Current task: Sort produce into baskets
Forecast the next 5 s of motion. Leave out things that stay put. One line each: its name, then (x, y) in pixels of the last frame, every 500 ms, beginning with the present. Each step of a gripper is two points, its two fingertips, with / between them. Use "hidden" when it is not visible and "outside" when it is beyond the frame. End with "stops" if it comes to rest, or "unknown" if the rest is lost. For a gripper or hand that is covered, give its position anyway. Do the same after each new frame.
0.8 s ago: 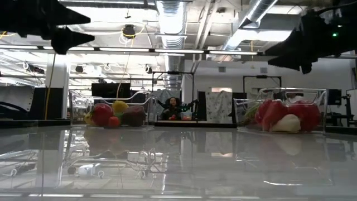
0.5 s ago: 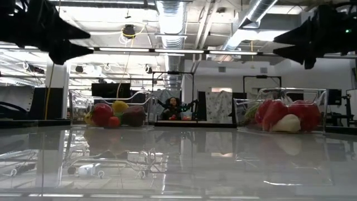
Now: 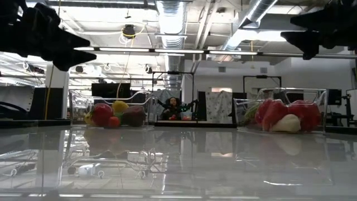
robot's right gripper: (291, 19)/(281, 35) (291, 27)/(281, 42) (291, 39)/(281, 52) stops

